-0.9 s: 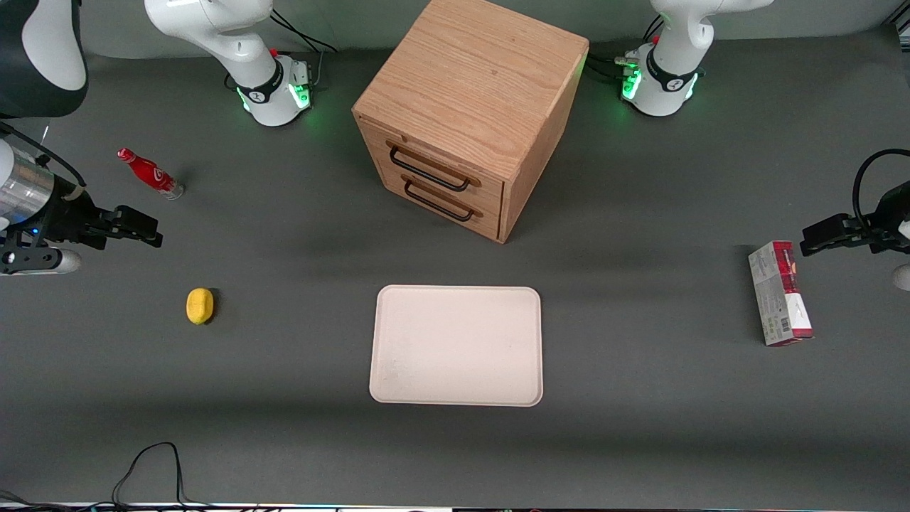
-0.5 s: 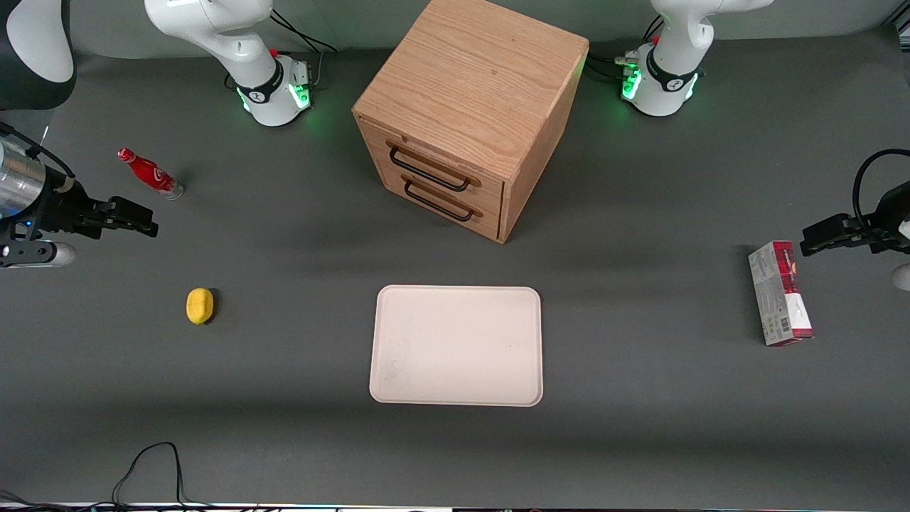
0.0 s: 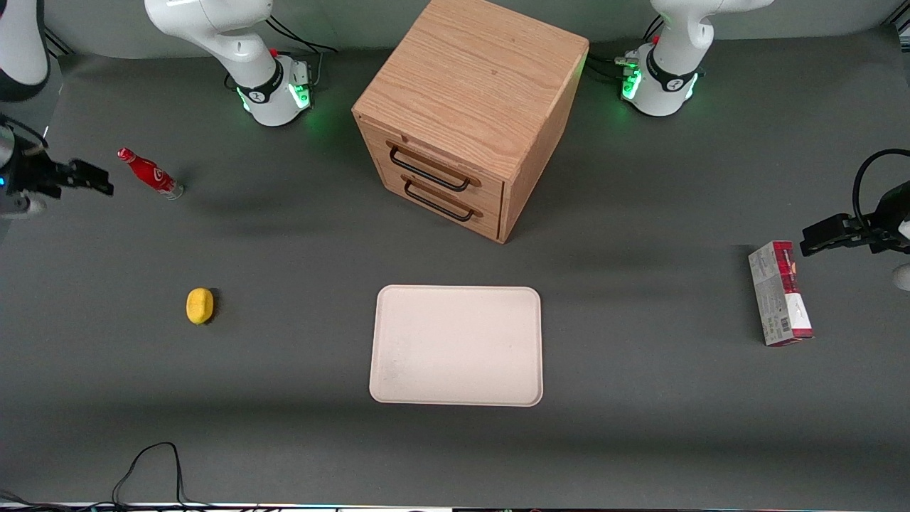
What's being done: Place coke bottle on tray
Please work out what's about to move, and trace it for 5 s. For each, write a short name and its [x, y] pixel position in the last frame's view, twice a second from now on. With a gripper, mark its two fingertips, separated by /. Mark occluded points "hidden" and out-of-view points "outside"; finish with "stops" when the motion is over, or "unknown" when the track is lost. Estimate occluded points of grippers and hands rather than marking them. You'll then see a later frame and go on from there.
red coke bottle: [149, 172] [149, 172] [149, 172] [149, 172] [149, 173] [145, 182] [127, 201] [203, 247] [297, 297] [352, 341] [385, 375]
gripper: [63, 194]/[111, 191] [73, 159]/[111, 155] [107, 161]/[140, 157] [115, 164]/[144, 160] [127, 165]/[138, 163] [123, 173]/[135, 171] [90, 188]/[107, 185] [114, 230]/[134, 225] [268, 293]/[286, 287] [345, 346]/[361, 340] [365, 369]/[380, 363]

